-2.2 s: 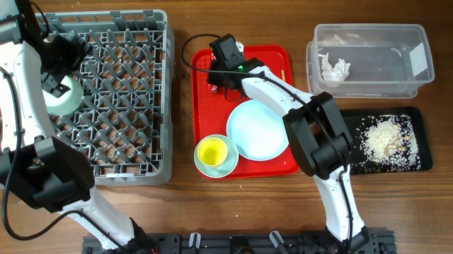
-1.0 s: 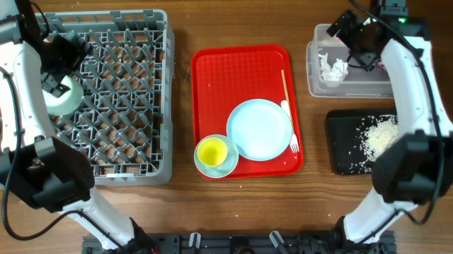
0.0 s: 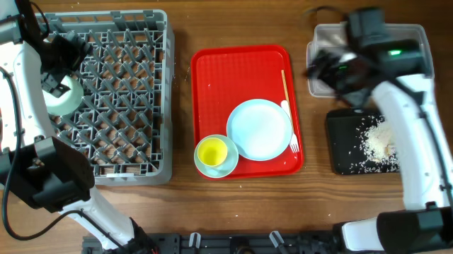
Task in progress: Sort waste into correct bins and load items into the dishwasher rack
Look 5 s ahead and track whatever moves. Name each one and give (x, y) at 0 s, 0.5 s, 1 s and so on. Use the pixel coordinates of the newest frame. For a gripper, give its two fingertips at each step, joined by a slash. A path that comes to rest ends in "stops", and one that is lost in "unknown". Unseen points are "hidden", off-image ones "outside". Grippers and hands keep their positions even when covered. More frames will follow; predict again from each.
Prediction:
light blue plate: (259, 130) (259, 130) (259, 130) (259, 130) (259, 130) (259, 130) (253, 124) (236, 110) (217, 92) (196, 74) (175, 65)
robot's left gripper: (70, 87)/(92, 57) (114, 95)/(133, 65) (239, 96)/(271, 98) (258, 134)/(286, 144) (267, 147)/(288, 158) (269, 144)/(284, 156) (271, 146)/(274, 150) (258, 131)/(258, 131) (249, 112)/(249, 112) (207, 72)/(207, 72) (183, 51)/(183, 51)
robot's right gripper: (313, 74)/(345, 97) (343, 67)/(373, 94) stops

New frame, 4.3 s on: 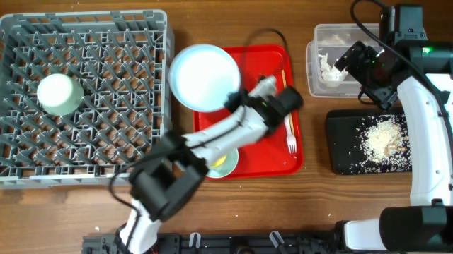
light blue plate: (205, 78) (183, 68) (162, 59) (140, 50) (139, 56) stops
yellow cup: (212, 152) (212, 152) (212, 152) (212, 152) (212, 152) (212, 152) (212, 152) (212, 152) (212, 152) hidden (110, 100)
robot's left gripper: (231, 95)/(231, 95) (180, 57)/(180, 57) (179, 44)/(179, 44) (151, 39)/(151, 39) (109, 48)/(123, 40) (137, 89)/(170, 82) (220, 146)/(240, 147) (225, 151)/(236, 151) (229, 157)/(229, 157) (202, 135)/(202, 135) (116, 88)/(117, 88)

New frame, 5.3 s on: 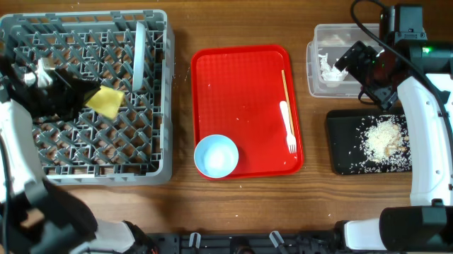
yellow cup: (105, 102) (118, 112) (123, 116) (123, 117) (125, 119) (128, 121) hidden (128, 121) stops
light blue bowl: (216, 156) (216, 156) (216, 156) (216, 156) (216, 156) (216, 156) (216, 156) (216, 156) (216, 156) (207, 150) (179, 117)
robot's left gripper: (100, 86)/(100, 86) (85, 87)/(85, 87) (86, 75)/(86, 75) (114, 93)/(114, 93) (116, 107)/(116, 107) (128, 112)/(128, 112) (192, 135)/(217, 131) (232, 153)/(252, 154) (231, 155)/(242, 157) (222, 156)/(222, 156) (206, 129)/(206, 129)

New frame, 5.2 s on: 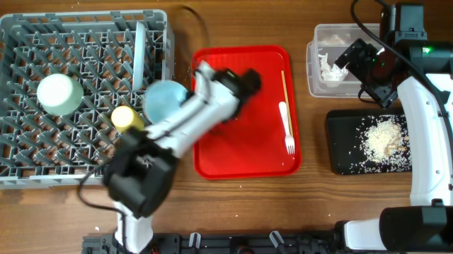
light blue bowl: (166, 102) (84, 96) (81, 105) (89, 106) (85, 104) (77, 109) (70, 118) (62, 127) (69, 134) (76, 140) (76, 146)
robot's left gripper: (180, 104)/(180, 104) (97, 73)/(97, 73) (73, 89)/(73, 89) (83, 92)/(82, 92) (66, 94)/(66, 94) (67, 90)/(67, 90) (54, 98)/(54, 98) (33, 134)/(25, 126) (44, 132)/(44, 132) (70, 138)/(70, 138) (65, 150)/(65, 150)

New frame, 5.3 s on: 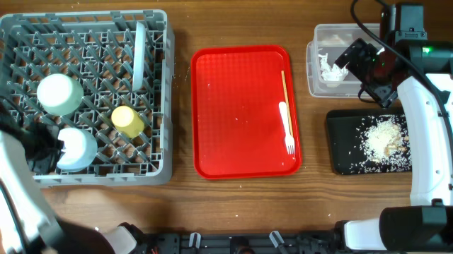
white plastic fork: (287, 128) (287, 128) (287, 128) (287, 128) (287, 128) (284, 128) (277, 128) (271, 127) stops
wooden chopstick: (287, 104) (287, 104) (287, 104) (287, 104) (287, 104) (286, 105) (281, 108) stops
robot's left gripper: (65, 152)/(65, 151) (98, 156)/(115, 124) (217, 129)/(242, 120) (259, 120)/(284, 115) (274, 131)/(293, 128) (274, 142)/(290, 141) (267, 143)/(279, 142) (258, 134)/(272, 136) (261, 115)/(276, 118) (258, 115)/(273, 118) (260, 121)/(274, 124)

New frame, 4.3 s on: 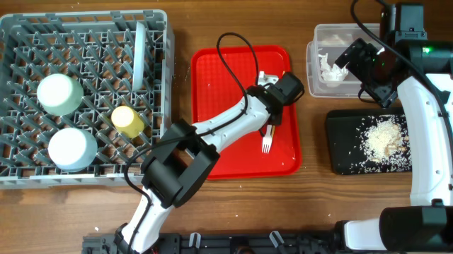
robot's left gripper: (254, 111)/(269, 113) (257, 118)/(271, 121) (263, 128)/(277, 132) (264, 118)/(281, 122) (256, 133)/(270, 137) (260, 131)/(275, 134) (261, 129)/(275, 132) (256, 122)/(271, 124) (256, 126)/(271, 129) (256, 140)/(269, 143) (261, 143)/(267, 145)

